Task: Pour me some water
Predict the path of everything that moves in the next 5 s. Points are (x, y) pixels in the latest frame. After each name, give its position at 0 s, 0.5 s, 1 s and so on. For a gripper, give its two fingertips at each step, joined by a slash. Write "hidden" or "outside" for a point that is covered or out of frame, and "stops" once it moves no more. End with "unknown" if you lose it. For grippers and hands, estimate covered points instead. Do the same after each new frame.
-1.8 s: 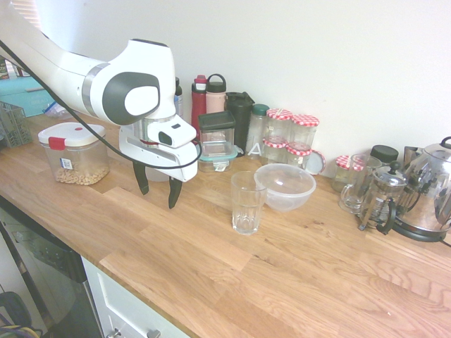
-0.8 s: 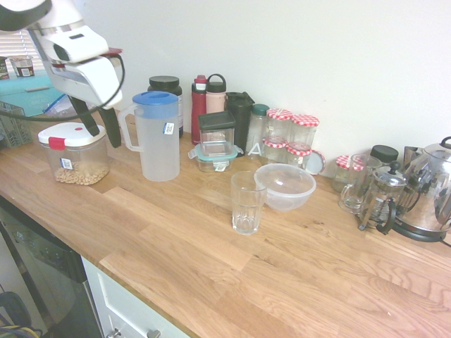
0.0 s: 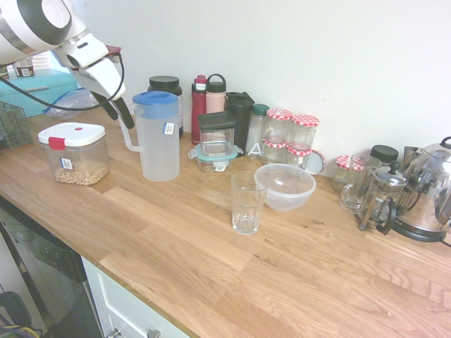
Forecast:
translucent pitcher with blue lid: (156, 136) (156, 136) (156, 136) (152, 130) (146, 124) (133, 128) (155, 158) (211, 191) (278, 208) (313, 215) (312, 217)
gripper: (130, 123)/(115, 115) (140, 123)/(125, 116) (135, 123)/(127, 119) (134, 121)/(131, 120) (123, 108)/(122, 107) (116, 107)/(113, 107) (157, 138)/(153, 138) (234, 166)/(230, 167) (307, 172)/(303, 173) (349, 172)/(345, 174) (327, 173)/(325, 175)

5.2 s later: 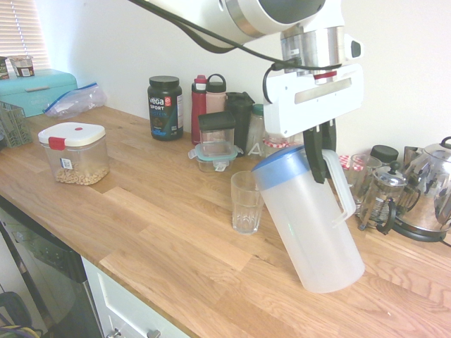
translucent pitcher with blue lid: (308, 218) (304, 208) (307, 206) (309, 202) (309, 183) (312, 171) (303, 166) (244, 145) (166, 119) (124, 127) (128, 142)
gripper: (323, 171)/(321, 173) (314, 158)/(312, 160) (315, 152)/(313, 154) (314, 151)/(312, 154) (324, 136)/(321, 138) (348, 144)/(343, 145) (337, 155)/(331, 155) (233, 127)/(228, 127) (145, 95)/(141, 95) (113, 113)/(111, 113) (112, 134)/(110, 134)

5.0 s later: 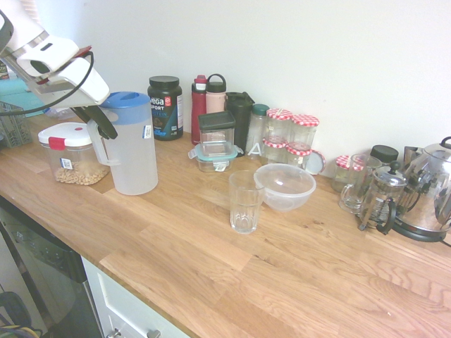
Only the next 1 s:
translucent pitcher with blue lid: (128, 142) (145, 145) (150, 143)
gripper: (112, 134)/(110, 134) (133, 135)/(131, 135) (143, 131)/(141, 131)

